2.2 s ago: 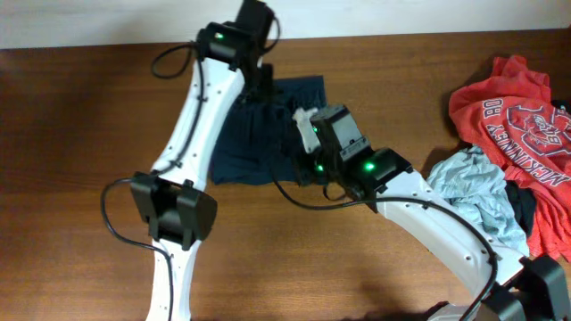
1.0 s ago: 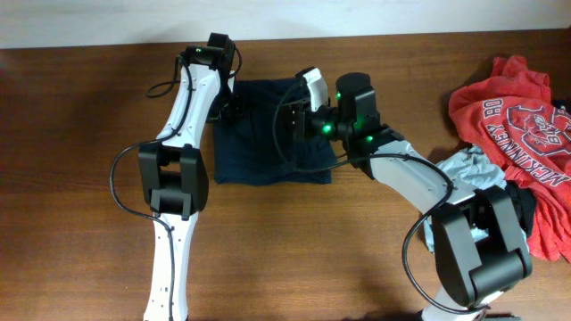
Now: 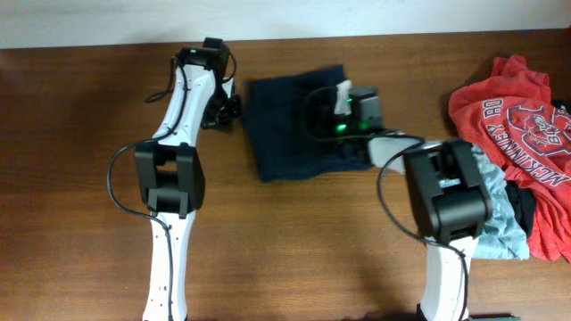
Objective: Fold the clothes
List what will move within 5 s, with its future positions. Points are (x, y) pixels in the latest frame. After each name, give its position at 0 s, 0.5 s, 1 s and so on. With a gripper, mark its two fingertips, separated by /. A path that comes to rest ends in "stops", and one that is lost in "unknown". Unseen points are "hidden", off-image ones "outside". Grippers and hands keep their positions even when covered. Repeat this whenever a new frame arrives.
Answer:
dark navy folded shorts: (304, 124) (309, 124) (314, 125) (317, 126) (319, 129) (321, 131) (321, 151) stops
robot's left gripper: (231, 130)/(231, 130) (215, 129)/(215, 129) (167, 77)/(178, 78) (215, 121)/(232, 122) (248, 144)/(272, 149) (280, 171)/(280, 171) (277, 185)/(277, 185) (261, 190)/(273, 190) (273, 137)/(292, 142) (285, 150)/(298, 155) (284, 152)/(298, 158)
robot's right gripper: (316, 117)/(316, 117) (315, 146)/(315, 146) (324, 156)/(324, 156) (327, 153)/(332, 152) (346, 155)/(368, 154) (348, 159)/(370, 158) (352, 162)/(374, 161) (359, 158)/(381, 160) (364, 156)/(382, 162) (361, 157)/(378, 163) (345, 157)/(359, 160)

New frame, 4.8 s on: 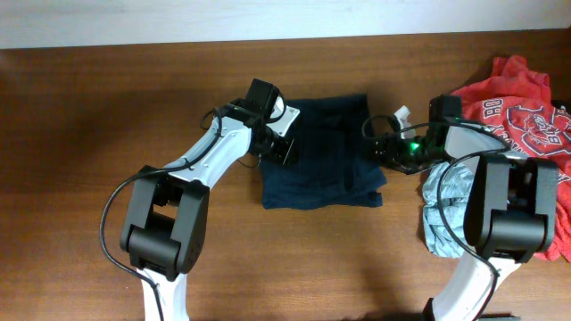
dark navy folded shorts: (320, 152) (319, 157) (336, 153) (326, 157) (323, 158) (318, 161) (310, 166) (308, 166) (306, 167) (319, 162) (327, 159)
robot's left gripper: (284, 152)/(298, 158) (284, 153)/(298, 158) (264, 155)/(275, 157) (274, 148)/(284, 148) (312, 147)/(312, 147) (309, 161)/(309, 161) (311, 161)/(311, 161) (309, 161)/(309, 161) (309, 161)/(309, 161) (310, 162)/(311, 161) (276, 144)/(297, 142)
robot's right gripper: (358, 156)/(373, 162) (349, 165)/(354, 167) (373, 153)/(377, 153) (351, 146)/(356, 145) (350, 145)/(356, 144) (339, 144)/(344, 144) (290, 153)/(296, 151) (282, 154)/(288, 152) (274, 158)/(291, 149) (360, 126)/(365, 125) (354, 135)/(378, 133)

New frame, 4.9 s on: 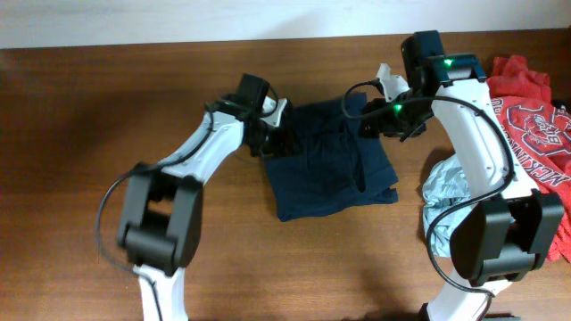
dark navy folded shorts: (327, 159) (327, 159) (328, 159) (334, 159) (341, 158) (333, 152) (258, 136) (123, 141) (98, 156) (78, 168) (77, 168)
robot's left gripper: (290, 151)/(303, 149) (257, 140)/(264, 140) (261, 164)/(277, 164) (274, 170)/(302, 156) (295, 175)/(309, 165) (306, 167)/(307, 167) (225, 151)/(226, 149) (109, 176)/(110, 174) (72, 223)/(77, 198) (25, 206)/(24, 177) (115, 123)/(115, 123)
robot's right gripper: (359, 134)/(382, 133) (331, 150)/(334, 149) (347, 159)/(349, 158) (347, 159)/(349, 159) (344, 160)/(347, 159) (342, 165)/(344, 164) (360, 126)/(362, 126) (360, 131)/(362, 130) (361, 135)/(363, 135) (361, 137)/(365, 136) (356, 140)/(363, 138)

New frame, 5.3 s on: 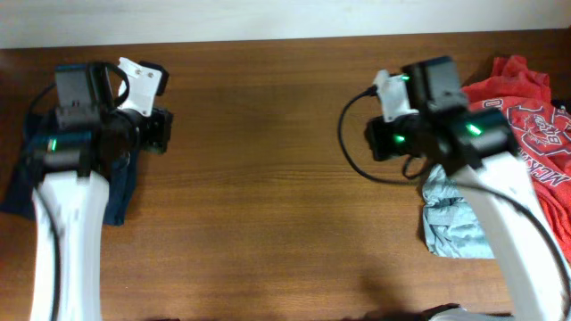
robot's left gripper: (162, 115)/(172, 118) (136, 109)/(190, 133) (135, 109)/(189, 133) (135, 109)/(189, 133) (135, 109)/(189, 133) (135, 109)/(189, 133) (135, 109)/(189, 133) (135, 109)/(189, 133) (134, 109)/(189, 133) (162, 162)/(210, 184) (169, 194)/(216, 213)
robot's right gripper: (369, 133)/(380, 130) (411, 129)/(470, 131) (401, 128)/(458, 129) (411, 159)/(470, 160) (445, 191)/(500, 204) (408, 218)/(453, 225) (401, 227)/(443, 233) stops

